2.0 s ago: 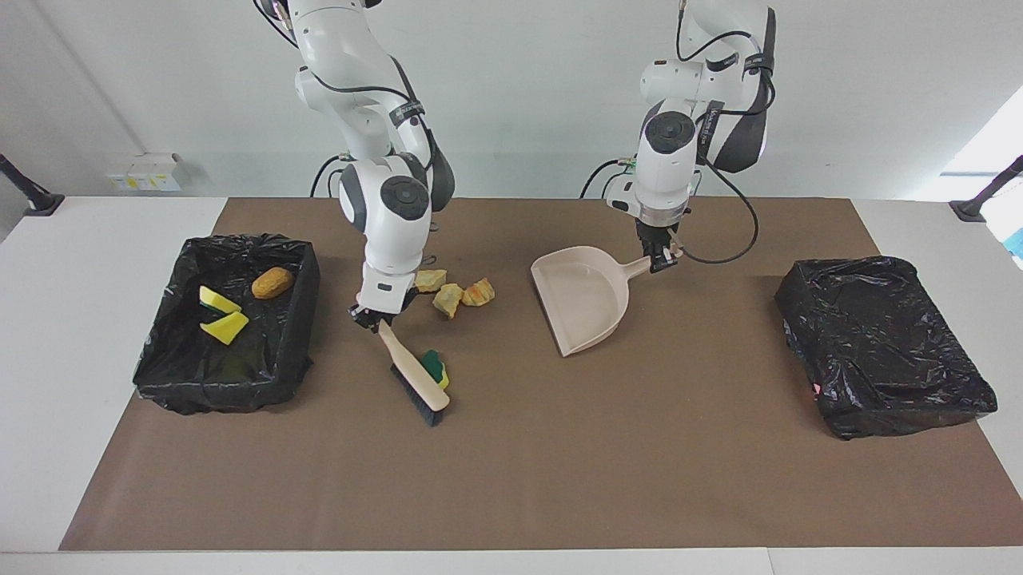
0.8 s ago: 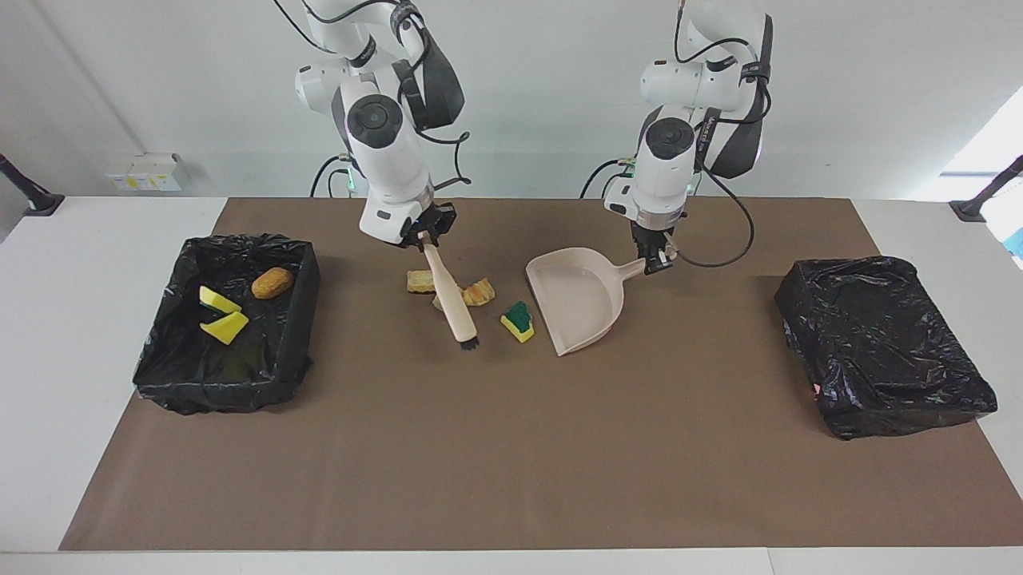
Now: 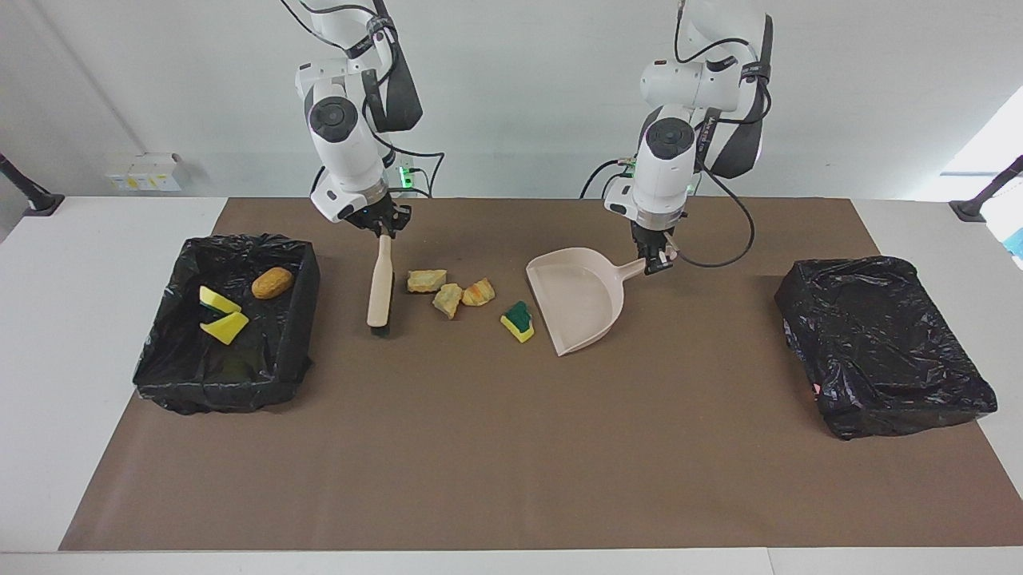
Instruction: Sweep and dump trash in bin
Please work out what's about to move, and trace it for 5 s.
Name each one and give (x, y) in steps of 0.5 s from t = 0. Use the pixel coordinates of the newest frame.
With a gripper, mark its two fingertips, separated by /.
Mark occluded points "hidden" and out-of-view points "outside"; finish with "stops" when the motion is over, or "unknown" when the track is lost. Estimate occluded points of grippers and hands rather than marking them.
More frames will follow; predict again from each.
beige hand brush: (380, 283) (377, 281) (385, 281) (420, 287) (462, 294) (501, 293) (518, 277) (493, 270) (477, 263) (481, 254) (513, 247)
pale pink dustpan: (579, 297) (579, 297) (579, 297) (579, 297) (579, 297) (580, 297) (580, 299) (584, 307) (597, 317) (634, 330) (723, 337)
green and yellow sponge: (518, 321) (518, 321) (518, 321) (523, 324) (529, 327) (551, 331) (583, 322) (597, 325) (612, 334) (653, 347) (747, 352)
baguette piece: (425, 281) (425, 281) (425, 281) (455, 284) (491, 288) (524, 277) (551, 271) (547, 286) (551, 299) (584, 313) (673, 323)
pale bread wedge: (448, 299) (448, 299) (448, 299) (468, 306) (493, 314) (532, 310) (568, 299) (579, 301) (590, 311) (626, 324) (715, 334)
golden croissant piece: (478, 292) (478, 292) (478, 292) (495, 294) (516, 297) (549, 286) (589, 287) (603, 294) (616, 301) (651, 310) (733, 312)
robot's left gripper: (644, 263)/(650, 274) (644, 263)/(650, 274) (644, 263)/(650, 274) (644, 263)/(650, 274) (644, 263)/(651, 274) (645, 263)/(651, 274) (644, 265)/(651, 276) (646, 271)/(654, 281) (649, 272)/(657, 283) (683, 281)/(694, 291) (750, 280)/(765, 290)
robot's right gripper: (381, 235)/(392, 235) (380, 235)/(391, 235) (396, 236)/(407, 237) (428, 243)/(439, 245) (486, 253)/(497, 254) (532, 241)/(543, 238) (509, 228)/(520, 226) (468, 226)/(480, 224) (456, 212)/(468, 210) (459, 209)/(471, 207) (506, 202)/(518, 202)

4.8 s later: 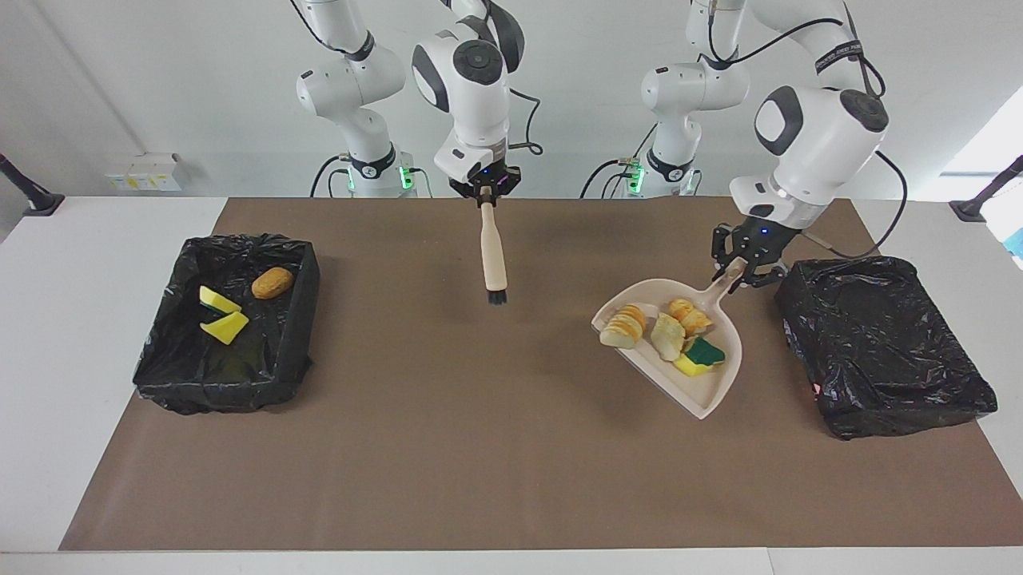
beige hand brush: (492, 249) (544, 244) (555, 241) (562, 238) (563, 230) stops
pale pink dustpan: (675, 340) (798, 332) (892, 316) (954, 296) (952, 283) (928, 277) (921, 275) (924, 277) (933, 278) stops
green and yellow sponge: (699, 356) (822, 347) (913, 330) (979, 312) (990, 296) (962, 290) (952, 289) (953, 294) (927, 328) (913, 359) (901, 387)
baguette piece: (623, 326) (750, 320) (844, 301) (908, 282) (911, 269) (887, 261) (879, 259) (880, 261) (835, 305) (849, 313) (862, 321)
pale bread wedge: (667, 335) (790, 331) (884, 315) (949, 297) (953, 281) (925, 275) (916, 275) (915, 278) (862, 328) (844, 319) (828, 311)
golden croissant piece: (689, 316) (800, 305) (883, 286) (945, 267) (965, 254) (947, 250) (940, 249) (941, 255) (866, 314) (862, 331) (858, 347)
robot's left gripper: (719, 281)/(732, 291) (814, 266)/(830, 276) (897, 251)/(914, 260) (965, 218)/(984, 225) (989, 205)/(1009, 211) (974, 200)/(993, 208) (982, 197)/(1000, 205) (995, 201)/(1013, 210) (1012, 202)/outside outside outside
robot's right gripper: (480, 205)/(492, 204) (533, 206)/(544, 206) (546, 210)/(556, 209) (555, 197)/(565, 197) (551, 194)/(570, 194) (527, 184)/(567, 182) (459, 196)/(504, 187) (361, 218)/(412, 209) (281, 234)/(335, 232) (221, 214)/(277, 217) (213, 197)/(269, 199)

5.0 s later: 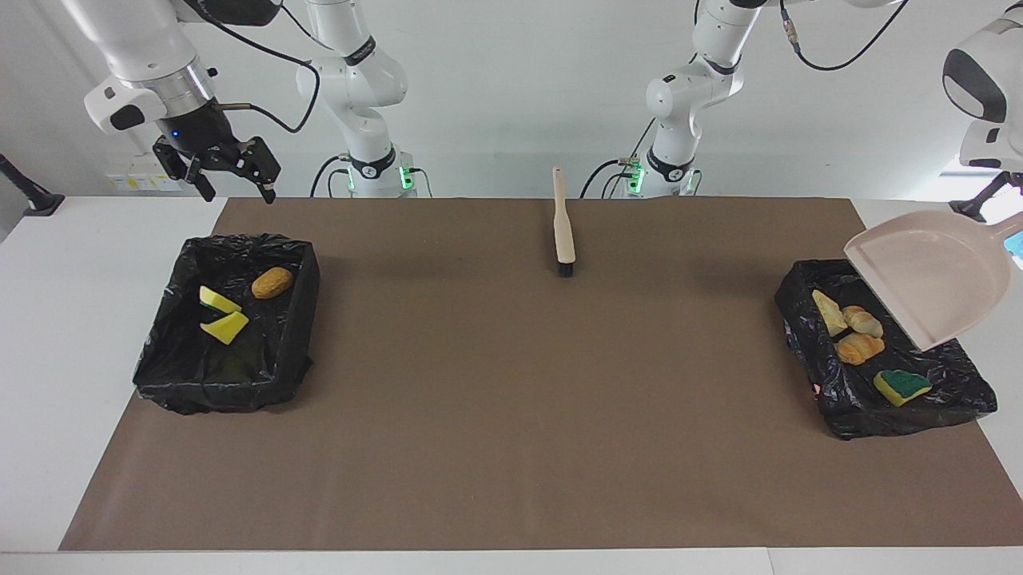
pale pink dustpan: (933, 275) (887, 288) (736, 330) (639, 371) (581, 394) (581, 390) stops
robot's left gripper: outside (943, 214)/(963, 224) (778, 239)/(797, 246) (661, 281)/(678, 285) (586, 317)/(601, 320) (575, 316)/(590, 316) (573, 315)/(587, 314) (573, 314)/(587, 314) (559, 310)/(600, 310) (601, 304)/(647, 300) (708, 249)/(761, 247)

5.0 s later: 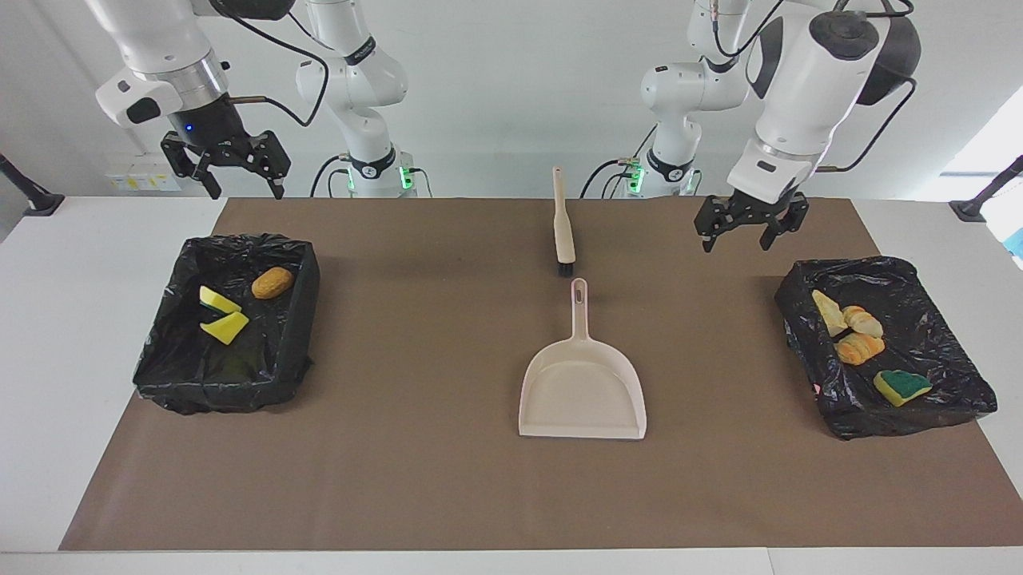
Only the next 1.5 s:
robot's left gripper: (712, 248)/(765, 245) (770, 224)/(825, 224) (768, 214)/(822, 217) (780, 210)/(836, 212)

